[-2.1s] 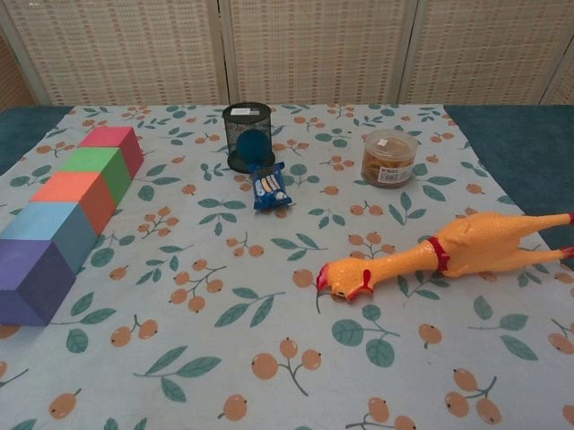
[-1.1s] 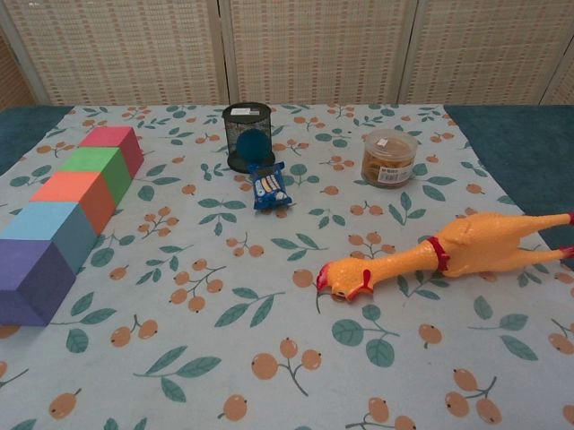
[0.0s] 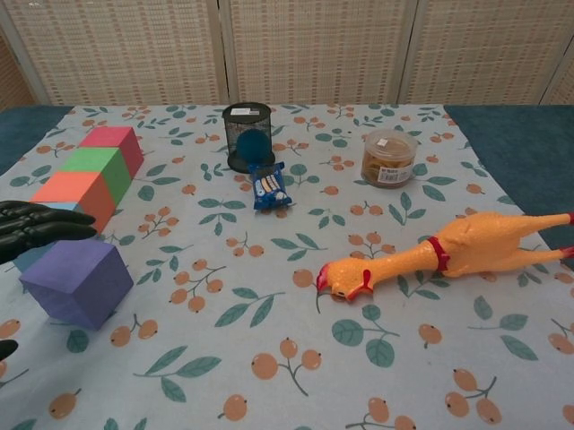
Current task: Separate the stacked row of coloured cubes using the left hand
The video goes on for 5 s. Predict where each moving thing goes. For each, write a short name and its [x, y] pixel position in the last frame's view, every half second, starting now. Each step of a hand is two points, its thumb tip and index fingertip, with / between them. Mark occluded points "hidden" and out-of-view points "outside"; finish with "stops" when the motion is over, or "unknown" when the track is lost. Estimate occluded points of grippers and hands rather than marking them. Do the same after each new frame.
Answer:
purple cube: [77, 281] [77, 281] [90, 271] [127, 250] [211, 215] [226, 213] stops
light blue cube: [48, 238] [48, 238] [48, 238] [48, 238] [48, 238] [48, 238] [49, 239] [50, 239] [22, 236] [0, 241] [1, 238]
five-fingered robot hand: [17, 345]/[96, 232] [62, 326]/[133, 241] [90, 303]/[151, 231] [136, 276]/[185, 216] [218, 235]/[258, 178] [192, 237]/[242, 164] [123, 259]/[178, 183] [86, 276]/[143, 205] [31, 271]/[88, 195] [0, 246]/[8, 165] [0, 255]/[29, 177]

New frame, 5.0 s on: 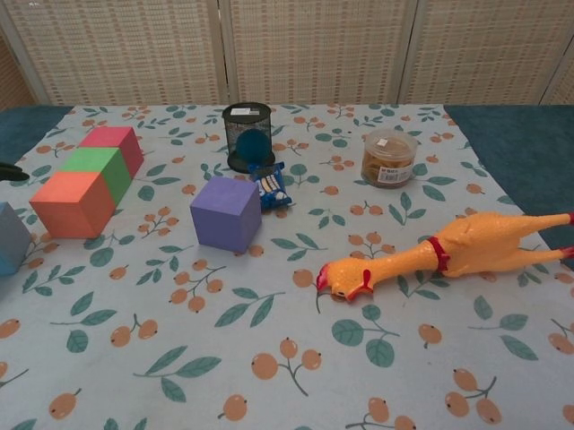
orange cube: [73, 204] [73, 204] [73, 204] [73, 204] [73, 204] [73, 204] [72, 204] [64, 204] [35, 201] [40, 201] [40, 201]
five-fingered robot hand: [0, 255]/[29, 177] [0, 255]/[31, 178] [0, 249]/[18, 169] outside outside [105, 220]/[152, 141] [114, 236]/[158, 169] [68, 238]/[112, 172] [18, 229]/[58, 157] [23, 213]/[56, 140] [52, 218]/[73, 149]

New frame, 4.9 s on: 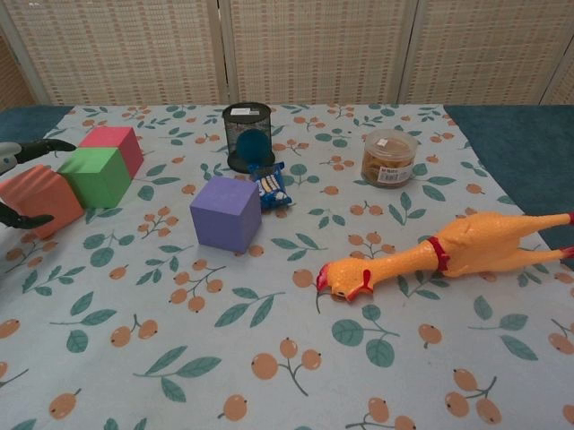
orange cube: [40, 201] [39, 202] [34, 192] [0, 214] [13, 229] stops
green cube: [94, 176] [94, 176] [94, 176] [94, 176] [94, 176] [96, 176] [108, 174] [137, 175] stops
five-fingered robot hand: [53, 217]/[75, 149] [48, 220]/[66, 151] [40, 211]/[55, 139] [0, 224]/[5, 158] [0, 197]/[18, 133] [41, 174]/[58, 119] [79, 183]/[100, 128] [130, 182]/[161, 111] [126, 187]/[161, 119] [143, 187]/[175, 126] [151, 190]/[178, 136]

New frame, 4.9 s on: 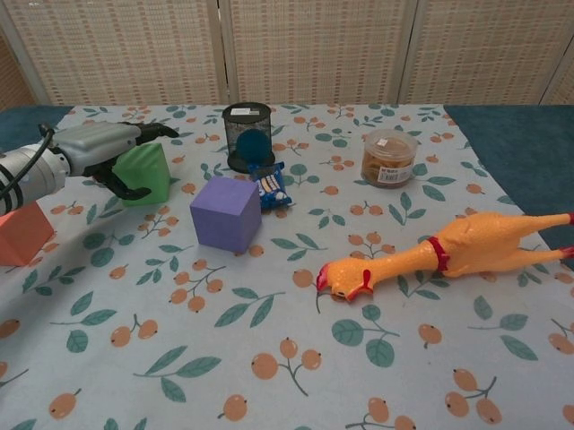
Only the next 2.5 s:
green cube: [141, 174] [141, 176] [128, 163] [32, 149] [30, 171] [39, 179]
five-fingered robot hand: [151, 191]/[178, 136] [152, 185]/[178, 133] [139, 172]/[166, 116] [42, 154]/[64, 96] [42, 176]/[63, 124] [32, 162]/[53, 92]

